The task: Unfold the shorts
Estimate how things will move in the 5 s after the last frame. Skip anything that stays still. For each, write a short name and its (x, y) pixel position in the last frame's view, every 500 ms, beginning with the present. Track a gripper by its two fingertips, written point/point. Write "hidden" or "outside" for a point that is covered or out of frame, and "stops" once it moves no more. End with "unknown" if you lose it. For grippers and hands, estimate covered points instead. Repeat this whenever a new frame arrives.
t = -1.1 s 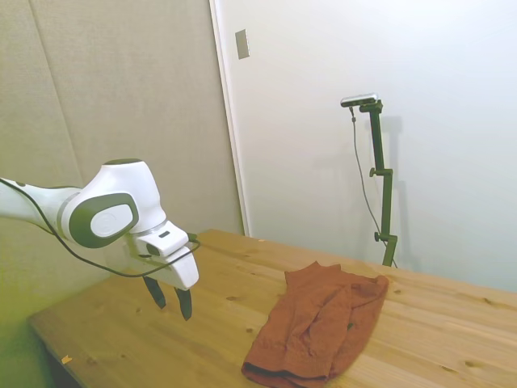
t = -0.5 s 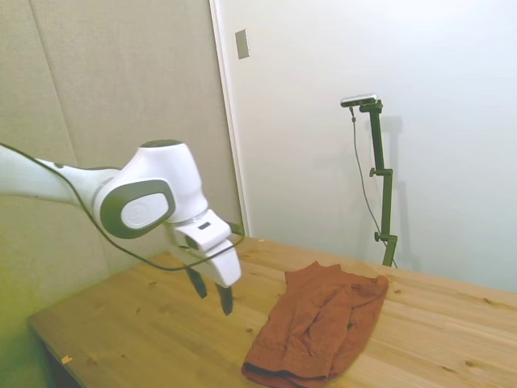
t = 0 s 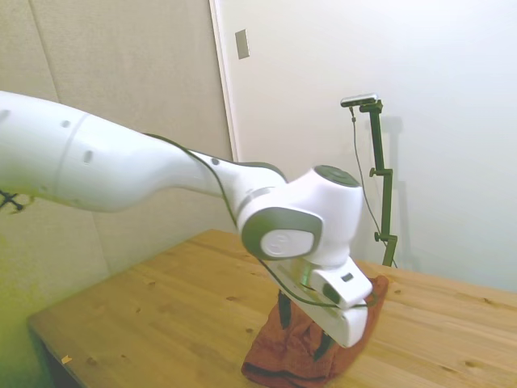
rust-brown shorts: (316, 326) (316, 326) (311, 326) (308, 327) (306, 327) (306, 327) (310, 326) (309, 324) (305, 323) (301, 321) (300, 325)
robot gripper: (284, 328)/(315, 360) (306, 335)/(342, 373) (288, 332)/(320, 368) (281, 329)/(312, 361) (284, 335)/(303, 355) (291, 341)/(298, 354) (302, 335)/(306, 345) (288, 323)/(293, 330) (256, 309)/(261, 315) (224, 295)/(230, 299) (220, 289)/(236, 296)

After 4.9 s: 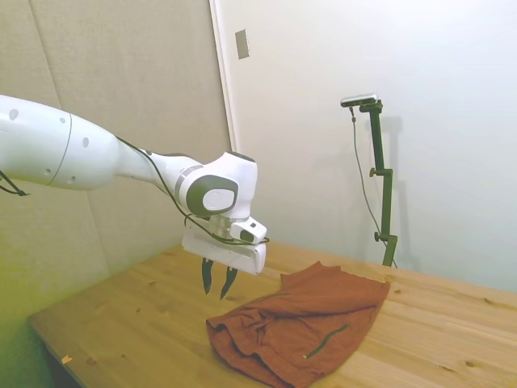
rust-brown shorts: (300, 325) (300, 325) (300, 325) (300, 325) (300, 325) (300, 324) (300, 323) (299, 321) (293, 312) (292, 318) (292, 318)
robot gripper: (207, 293)/(221, 299) (274, 272)/(300, 283) (347, 281)/(371, 304) (347, 285)/(362, 310) (349, 289)/(360, 310) (340, 279)/(348, 293) (331, 269)/(337, 277) (313, 253)/(317, 255) (272, 233)/(275, 234) (263, 238)/(267, 241) (247, 246)/(261, 252)

